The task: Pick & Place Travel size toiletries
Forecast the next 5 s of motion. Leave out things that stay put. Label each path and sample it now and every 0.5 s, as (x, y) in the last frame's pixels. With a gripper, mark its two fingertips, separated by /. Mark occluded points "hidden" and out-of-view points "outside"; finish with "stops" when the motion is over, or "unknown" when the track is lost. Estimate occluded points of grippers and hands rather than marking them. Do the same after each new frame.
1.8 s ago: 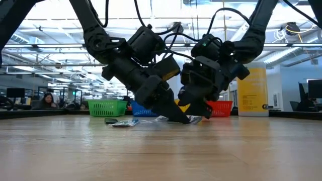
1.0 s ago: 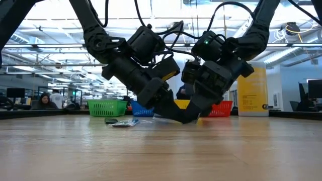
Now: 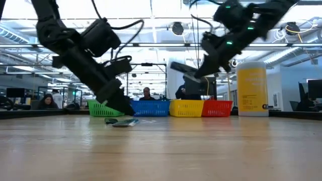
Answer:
clear plastic toiletry packet: (186, 71) (188, 89) hidden hidden hidden hidden hidden hidden hidden hidden hidden
black comb: (111, 121) (111, 121) (111, 121) (111, 121) (111, 121) (118, 121) (129, 121) (148, 121) (166, 121) stops
plastic-wrapped toothbrush: (125, 123) (125, 123) (125, 123) (125, 123) (125, 123) (129, 123) (135, 123) (145, 123) (152, 124) stops
robot's left gripper: (137, 114)/(137, 114) (136, 110)/(136, 110) (136, 110)/(136, 110) (135, 79)/(136, 79) (110, 87)/(110, 87) (101, 118)/(101, 118) (154, 119)/(154, 118) (165, 105)/(165, 104) (150, 121)/(150, 121) (165, 111)/(165, 112) (169, 123)/(169, 123)
robot's right gripper: (196, 77)/(196, 77) (195, 95)/(196, 95) (192, 105)/(193, 105) (179, 78)/(183, 80) (186, 85)/(182, 88) (182, 104)/(179, 103) (181, 103)/(179, 102) (180, 104)/(179, 104) (182, 122)/(184, 122) (193, 116)/(196, 117) (189, 112)/(193, 121)

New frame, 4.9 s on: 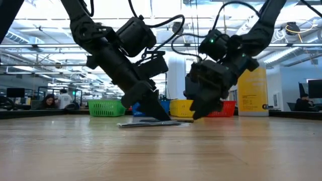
black comb: (167, 121) (169, 120) (171, 120) (177, 113) (185, 93) (185, 78) hidden hidden hidden hidden hidden
robot's left gripper: (169, 122)/(169, 122) (168, 128)/(168, 128) (171, 136)/(171, 136) (171, 132)/(172, 132) (154, 115)/(154, 116) (153, 116)/(153, 116) (153, 116)/(154, 116) (154, 115)/(154, 116) (154, 115)/(154, 116) (138, 91)/(138, 92) (93, 78)/(92, 78)
robot's right gripper: (191, 109)/(194, 117) (188, 116)/(191, 126) (191, 121)/(193, 130) (195, 129)/(195, 129) (192, 92)/(192, 93) (191, 89)/(192, 89) (188, 103)/(188, 103) (179, 91)/(183, 92) (168, 71)/(169, 73) (192, 76)/(191, 81) (191, 101)/(189, 103)

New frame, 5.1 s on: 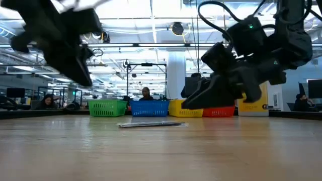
plastic-wrapped toothbrush: (152, 124) (152, 124) (159, 121) (164, 116) (171, 109) (179, 101) (185, 96) hidden hidden hidden hidden
robot's left gripper: (93, 85)/(92, 85) (142, 108)/(142, 108) (156, 130)/(156, 130) (157, 128)/(157, 127) (137, 107)/(137, 107) (138, 100)/(139, 101) (139, 99)/(140, 100) (139, 99)/(140, 99) (139, 99)/(139, 100) (128, 57)/(128, 57) (97, 45)/(97, 45)
robot's right gripper: (188, 107)/(183, 107) (187, 124)/(174, 114) (180, 130)/(169, 116) (183, 132)/(179, 126) (187, 77)/(187, 76) (185, 74)/(185, 74) (186, 98)/(186, 98) (189, 102)/(190, 102) (184, 76)/(188, 79) (202, 48)/(201, 53) (211, 50)/(210, 53)

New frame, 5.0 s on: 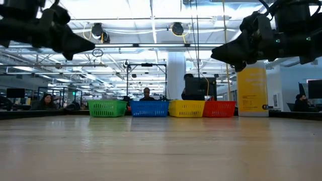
robot's left gripper: (97, 45)/(97, 45) (85, 55)/(84, 54) (82, 50)/(81, 50) (79, 45)/(78, 44) (76, 44)/(75, 43) stops
robot's right gripper: (211, 50)/(210, 53) (211, 53)/(210, 56) (211, 53)/(210, 56) (211, 53)/(210, 56) (211, 53)/(210, 56) (211, 53)/(210, 56) (226, 63)/(225, 66) (251, 53)/(246, 56) (266, 47)/(260, 50) (261, 51)/(256, 53) (254, 55)/(250, 57)

